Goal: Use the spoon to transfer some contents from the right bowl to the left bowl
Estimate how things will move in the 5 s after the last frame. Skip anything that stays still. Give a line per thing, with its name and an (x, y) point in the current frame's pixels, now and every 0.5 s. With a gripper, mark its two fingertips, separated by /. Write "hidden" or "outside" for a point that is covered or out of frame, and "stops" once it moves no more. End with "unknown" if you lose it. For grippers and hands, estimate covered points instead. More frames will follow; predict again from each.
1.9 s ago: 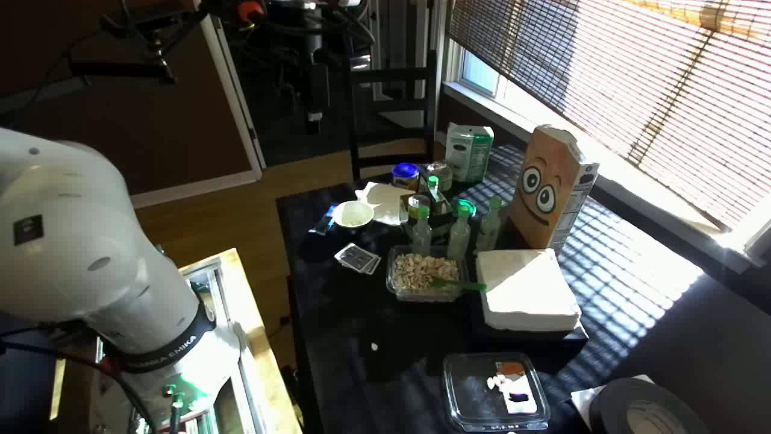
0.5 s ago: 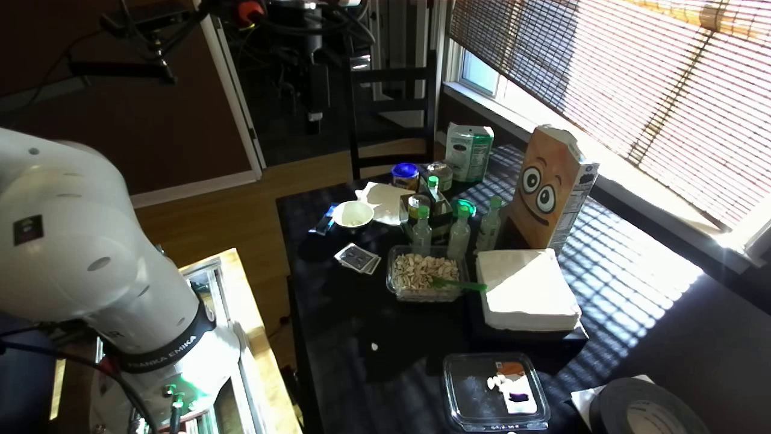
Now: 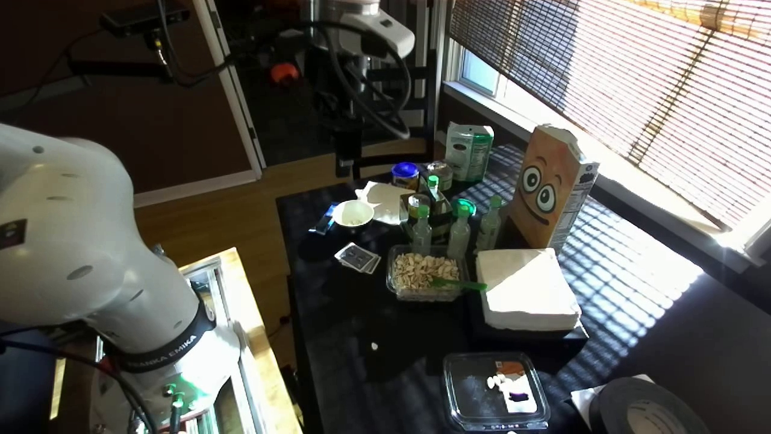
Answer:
clear container with label: (495, 391) (495, 391) (495, 391) (495, 391) (495, 391) (495, 391) (495, 391) (495, 391) (495, 391) (505, 391) (512, 391)
gripper: (344, 177)/(329, 146) (361, 238)/(362, 194) (371, 234)/(373, 190) (412, 250)/(420, 200) (411, 257)/(424, 212) (405, 268)/(420, 227) (424, 269)/(442, 229) (478, 302)/(495, 262) (477, 309)/(492, 272) (458, 295)/(463, 258) (476, 293)/(477, 257)

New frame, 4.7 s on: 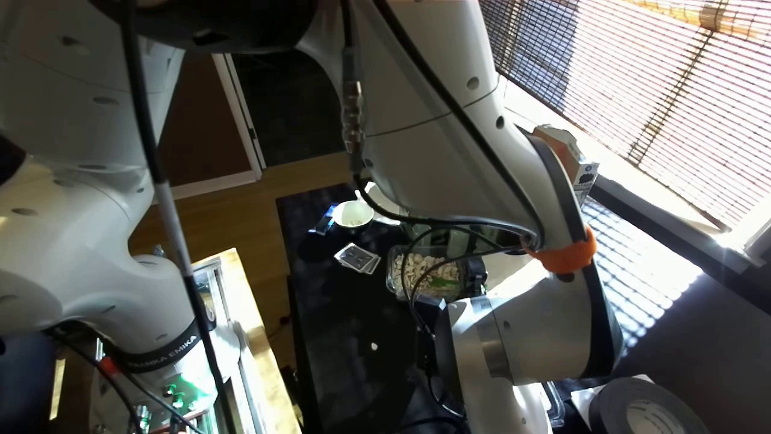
green plastic spoon: (457, 285) (457, 285) (457, 285) (457, 284) (458, 283) (460, 283) (450, 277) (438, 272) (434, 271) (435, 271) (428, 253)
clear container with label: (510, 391) (513, 391) (517, 391) (519, 391) (522, 390) stops
gripper: (464, 295)/(467, 258) (478, 294)/(479, 258) (479, 286)/(479, 262) (484, 283)/(484, 278) (485, 284)/(484, 280) (485, 282)/(484, 278) (472, 276)/(470, 272) (460, 275)/(460, 271) (460, 273)/(461, 269) (461, 272)/(462, 268) (463, 258)/(463, 254)

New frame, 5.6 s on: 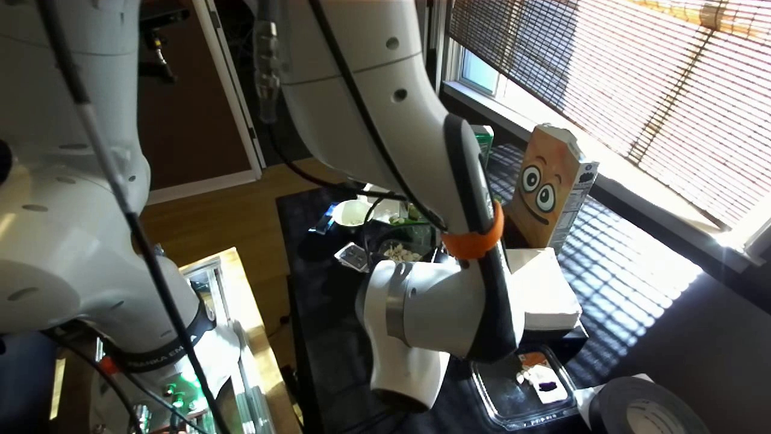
green plastic spoon: (412, 219) (402, 207) (400, 207) hidden hidden hidden hidden hidden hidden hidden hidden
gripper: (452, 228)/(451, 224) (444, 210)/(443, 205) (441, 207)/(439, 203) (415, 182)/(413, 178) (408, 173)/(407, 169) (410, 176)/(408, 172) (401, 182)/(398, 178) (386, 178)/(384, 175) (393, 174)/(389, 172) (421, 193)/(418, 189) (438, 219)/(436, 215)

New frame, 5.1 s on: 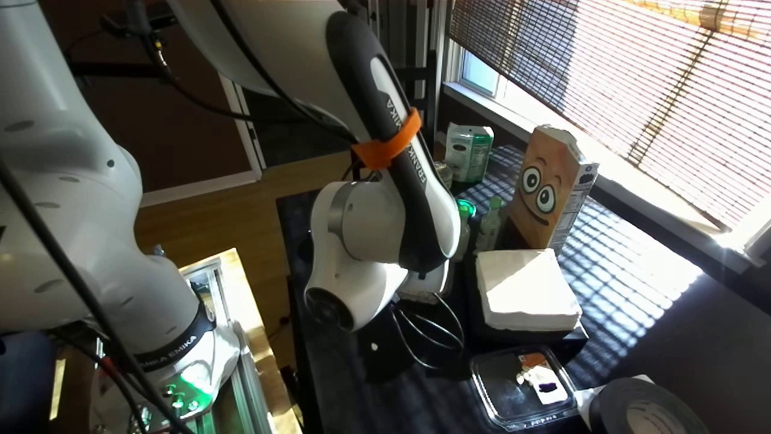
green plastic spoon: hidden hidden hidden hidden hidden hidden hidden hidden (458, 304) (455, 316) (453, 325)
clear container of cereal: (413, 274) (414, 275) (415, 276) (426, 285) (436, 303) (442, 322) (440, 326) (440, 327) (440, 326) (440, 322) (440, 318)
gripper: (437, 220)/(434, 216) (433, 221)/(430, 218) (428, 223)/(425, 220) (437, 228)/(434, 225) (459, 239)/(455, 236) (486, 277)/(483, 272) (485, 269)/(482, 265) (485, 269)/(483, 264) (479, 292)/(477, 286) (476, 329)/(472, 297) (469, 349)/(461, 295)

